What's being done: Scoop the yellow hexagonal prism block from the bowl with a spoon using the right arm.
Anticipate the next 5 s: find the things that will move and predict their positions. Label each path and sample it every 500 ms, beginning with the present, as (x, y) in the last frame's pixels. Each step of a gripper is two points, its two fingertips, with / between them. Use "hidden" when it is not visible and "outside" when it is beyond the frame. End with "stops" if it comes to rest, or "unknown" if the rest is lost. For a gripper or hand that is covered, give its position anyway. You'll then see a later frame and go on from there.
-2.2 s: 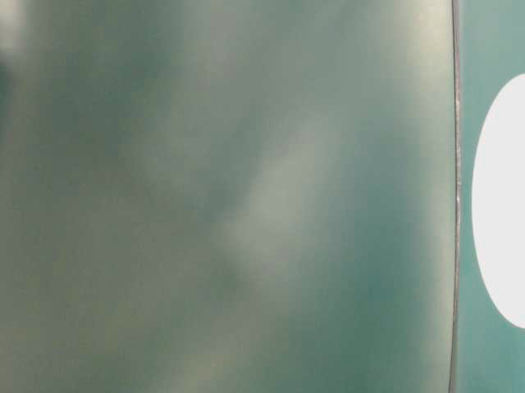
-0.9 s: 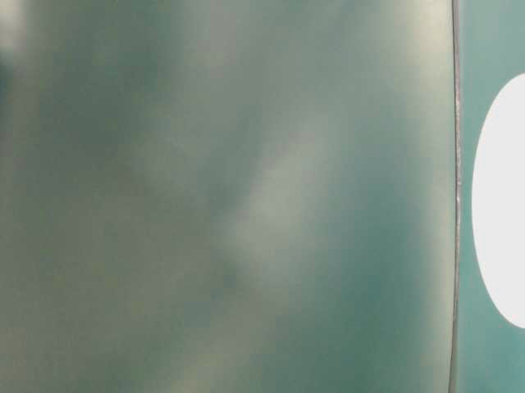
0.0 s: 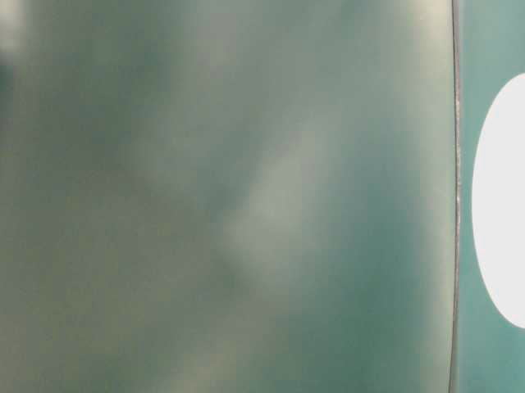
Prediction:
red plastic spoon: hidden hidden hidden hidden hidden hidden hidden hidden hidden (475, 47) (455, 60)

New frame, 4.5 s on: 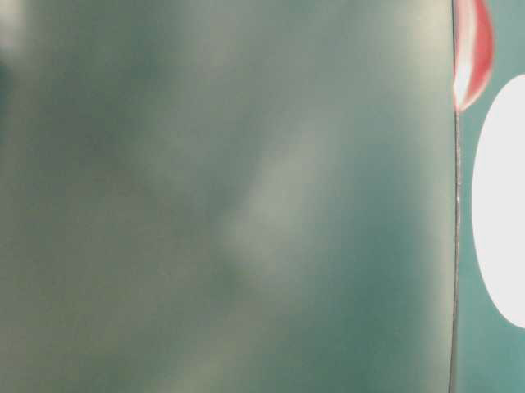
red plastic spoon: (472, 48) (455, 61) (437, 73) (440, 90) (456, 110) (467, 106) (478, 103) (488, 112) (497, 124) (492, 145) (489, 159)
robot's right gripper: outside outside/(390, 0) (358, 8)/(362, 28) (387, 51)/(387, 68) (406, 87)/(404, 100) (427, 98)/(421, 104) (468, 98)/(458, 103) (479, 116)/(467, 118) (489, 135)/(475, 137) (483, 157)/(471, 155) (473, 178)/(462, 173)

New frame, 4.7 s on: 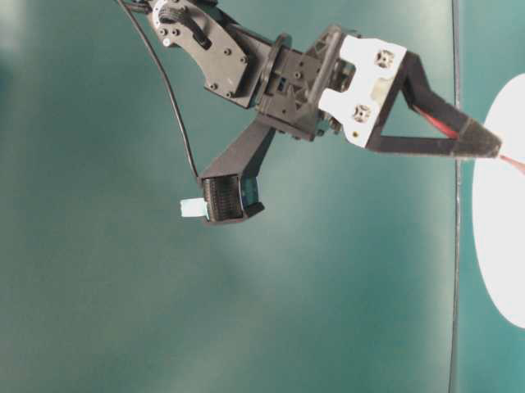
red plastic spoon: (491, 151) (487, 164) (484, 177) (486, 178) (499, 168) (511, 145) (509, 147) (506, 148) (481, 167) (392, 177) (330, 170)
yellow hexagonal block: hidden hidden hidden hidden hidden hidden hidden hidden (471, 255) (400, 242) (336, 228)
robot's right gripper: (481, 164)/(469, 161) (469, 182)/(459, 176) (466, 192)/(455, 185) (472, 190)/(460, 183) (488, 183)/(475, 177) (522, 163)/(505, 157) outside/(521, 147) outside/(522, 148) (472, 161)/(463, 154) (372, 142)/(375, 140) (282, 128)/(294, 130)

